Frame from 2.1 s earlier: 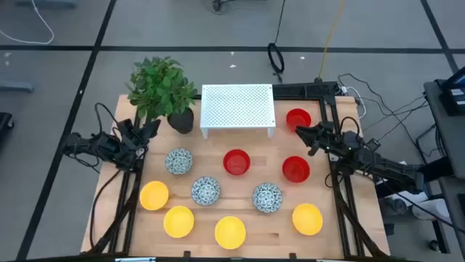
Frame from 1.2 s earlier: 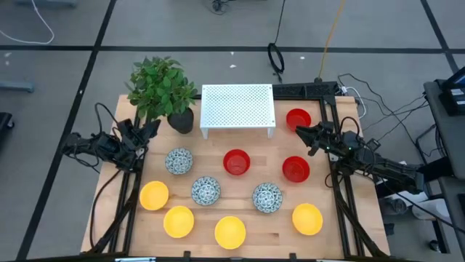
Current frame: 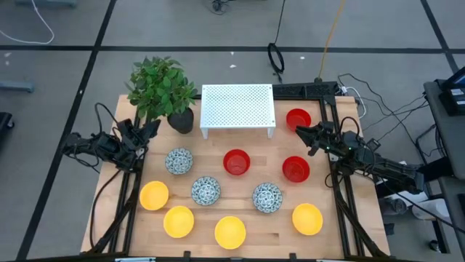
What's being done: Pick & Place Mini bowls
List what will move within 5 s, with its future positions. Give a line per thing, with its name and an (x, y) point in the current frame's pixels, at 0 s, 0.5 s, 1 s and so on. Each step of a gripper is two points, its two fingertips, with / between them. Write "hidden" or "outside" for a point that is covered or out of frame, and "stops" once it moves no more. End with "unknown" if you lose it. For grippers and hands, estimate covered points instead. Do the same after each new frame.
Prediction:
robot's left gripper: (161, 120)/(156, 123) (161, 120)/(156, 123) (161, 120)/(156, 123) (161, 120)/(156, 123) (161, 119)/(156, 122) (159, 116)/(158, 121) (169, 126)/(168, 131) (185, 128)/(189, 138) (198, 118)/(205, 128) (194, 105)/(202, 112) (195, 105)/(203, 111)

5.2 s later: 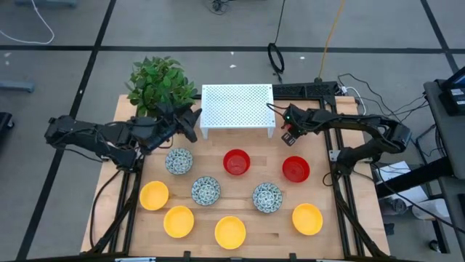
red mini bowl: (298, 120) (290, 104) (282, 88) (268, 88) (261, 91) stops
robot's left gripper: (194, 101)/(202, 108) (192, 94)/(200, 102) (192, 93)/(200, 99) (200, 103)/(206, 111) (201, 103)/(206, 112) (199, 102)/(205, 113) (202, 119)/(207, 131) (183, 152)/(186, 162) (184, 163)/(188, 173) (184, 167)/(190, 176) (204, 176)/(210, 185)
robot's right gripper: (291, 130)/(294, 128) (295, 122)/(295, 122) (277, 94)/(277, 94) (257, 98)/(257, 98) (254, 97)/(257, 94) (256, 90)/(261, 86) (262, 85)/(267, 80) (259, 88)/(264, 84) (257, 96)/(262, 91) (262, 105)/(267, 100) (265, 108)/(269, 102)

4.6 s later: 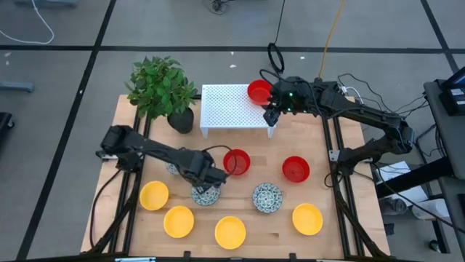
yellow mini bowl: (179, 221) (179, 221) (179, 221) (176, 212) (179, 208) (179, 208) hidden (209, 198) (223, 153) (221, 124) (214, 102)
robot's left gripper: (186, 168)/(192, 176) (199, 185)/(205, 193) (183, 229)/(190, 238) (186, 243)/(195, 250) (189, 224)/(197, 231) (184, 219)/(192, 225) (189, 228)/(190, 229) (208, 221)/(208, 221) (228, 169)/(228, 170) (223, 121)/(223, 121) (218, 112)/(218, 113)

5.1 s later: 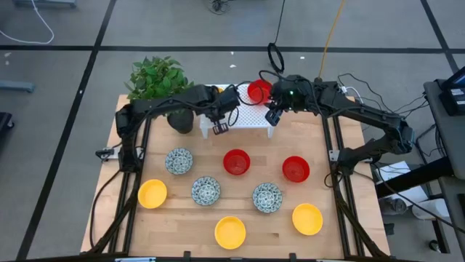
blue patterned mini bowl: (206, 191) (206, 191) (206, 191) (206, 191) (206, 191) (206, 191) (206, 191) (206, 191) (206, 190) (212, 185) (225, 174)
robot's left gripper: (218, 113)/(219, 114) (218, 112)/(218, 113) (217, 108)/(218, 111) (216, 102)/(219, 109) (231, 111)/(233, 119) (227, 153)/(231, 160) (203, 197)/(207, 204) (206, 200)/(209, 208) (207, 202)/(207, 202) (216, 206)/(216, 206) (228, 193)/(228, 193)
robot's right gripper: (264, 103)/(267, 99) (264, 103)/(267, 99) (264, 103)/(267, 99) (264, 103)/(267, 99) (264, 103)/(267, 99) (262, 109)/(265, 104) (261, 120)/(264, 115) (260, 127)/(262, 122) stops

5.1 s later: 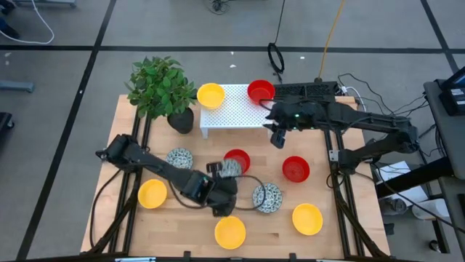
blue patterned mini bowl: (228, 172) (232, 149) (235, 126) (239, 113) stops
robot's left gripper: (229, 185)/(229, 185) (240, 144)/(240, 144) (237, 125)/(237, 125) (238, 125)/(238, 125) (244, 121)/(244, 124) (240, 117)/(241, 125) (234, 117)/(236, 123) (229, 133)/(234, 142) (187, 184)/(192, 193) (158, 201)/(166, 208) (158, 201)/(165, 207)
robot's right gripper: (264, 124)/(266, 118) (276, 120)/(279, 114) (278, 117)/(281, 111) stops

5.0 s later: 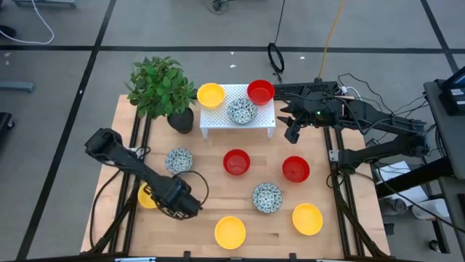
yellow mini bowl: (152, 194) (154, 195) (162, 198) (186, 192) (218, 158) (222, 110) (217, 85) hidden hidden hidden hidden
robot's left gripper: (158, 201)/(165, 207) (162, 199)/(169, 204) (169, 203)/(169, 203) (191, 210)/(192, 210) (225, 168)/(225, 168) (229, 120)/(229, 120) (214, 97)/(214, 97) (212, 101)/(212, 102) (212, 101)/(212, 102) (217, 102)/(217, 103) (216, 101)/(216, 101)
robot's right gripper: (278, 117)/(281, 111) (276, 117)/(279, 111) (273, 118)/(276, 112) (273, 118)/(276, 112) (273, 118)/(276, 112) (275, 113)/(278, 107) (276, 103)/(280, 98) (276, 93)/(280, 89) stops

